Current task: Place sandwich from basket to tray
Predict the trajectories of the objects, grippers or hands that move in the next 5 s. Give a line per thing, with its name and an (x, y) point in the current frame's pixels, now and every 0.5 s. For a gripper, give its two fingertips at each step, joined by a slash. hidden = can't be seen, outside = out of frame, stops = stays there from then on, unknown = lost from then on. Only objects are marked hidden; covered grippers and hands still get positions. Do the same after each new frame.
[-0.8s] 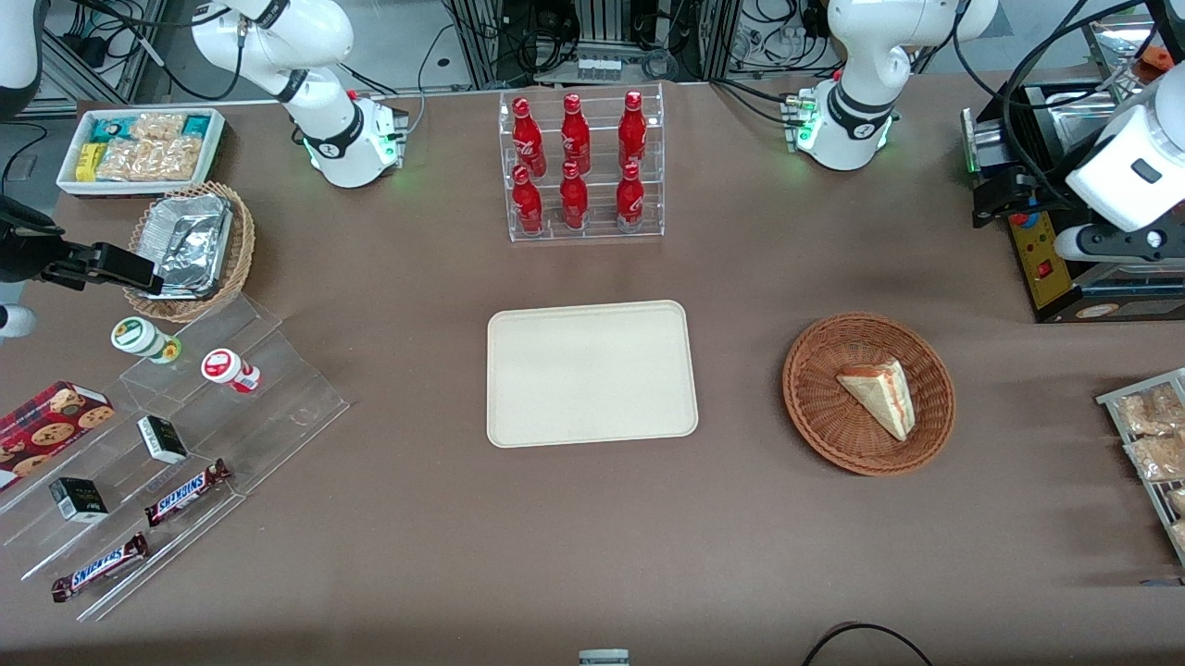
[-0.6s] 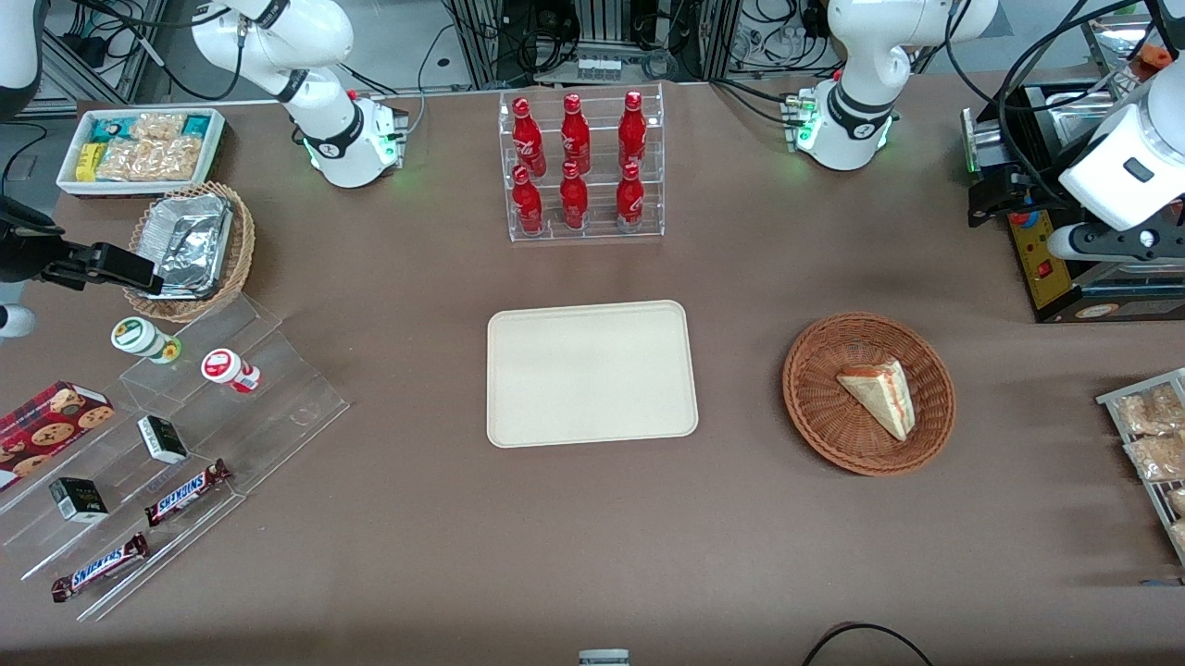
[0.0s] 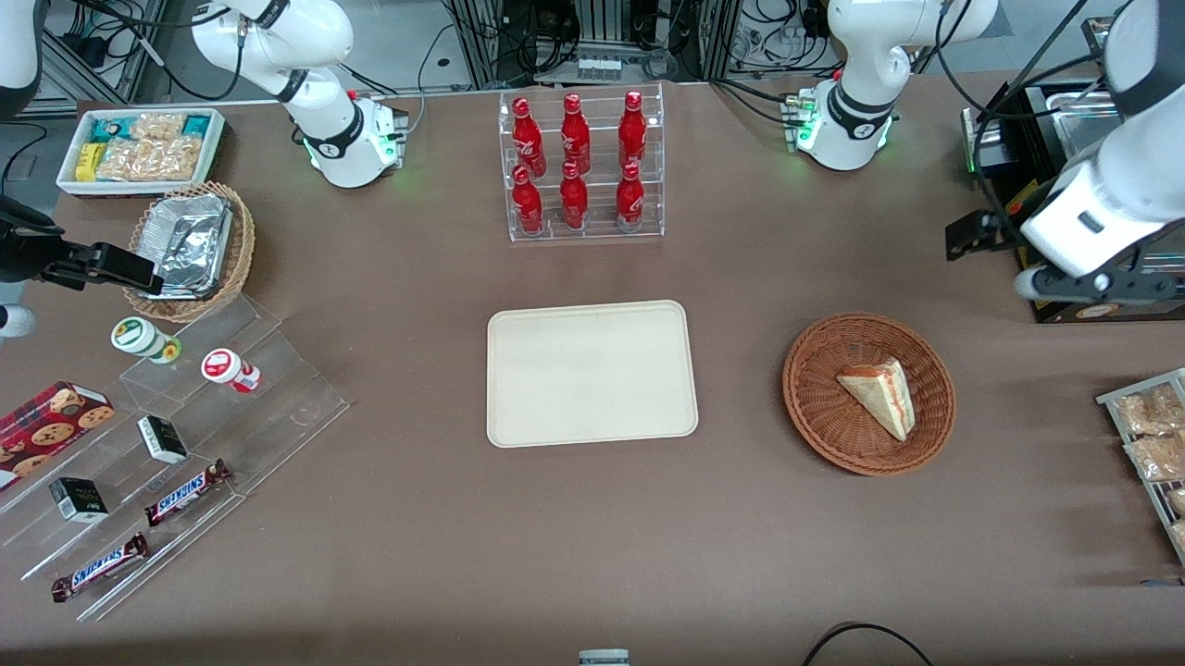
triangular sandwich: (881, 396) (881, 396) (881, 396) (881, 396) (881, 396) (881, 396) (881, 396) (884, 397) (887, 396) (833, 385) (737, 380)
gripper: (954, 252)/(1027, 255) (914, 304)/(978, 306) (892, 337)/(951, 339) (889, 349)/(945, 341) (888, 377)/(930, 348) (881, 386)/(916, 354) (871, 396)/(903, 363) (872, 392)/(892, 369) (883, 387)/(893, 377) (835, 373)/(843, 369) (736, 357)/(744, 355)

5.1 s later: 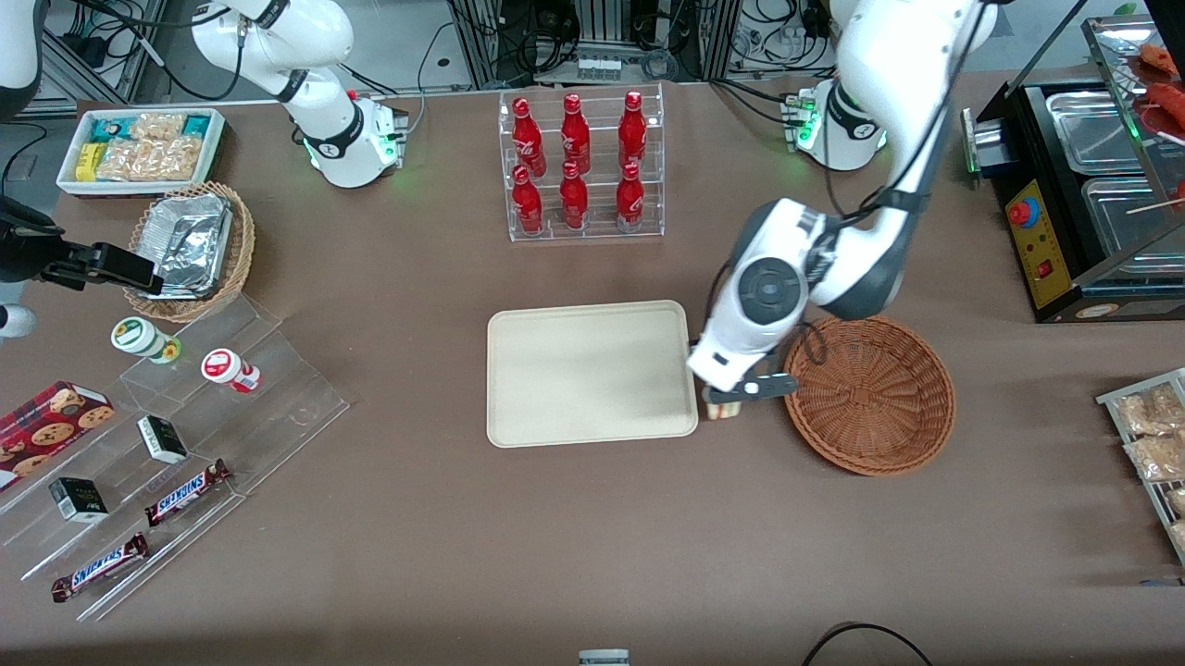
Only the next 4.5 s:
triangular sandwich: (720, 379) (666, 376) (612, 373) (600, 373) stops
gripper: (720, 357)/(729, 356) (635, 351)/(644, 350) (597, 354)/(605, 352) (594, 356)/(604, 354) (574, 362)/(615, 350) (577, 349)/(629, 338) (661, 364)/(720, 354) (758, 367)/(820, 364) (849, 339)/(914, 341) (882, 285)/(951, 288)

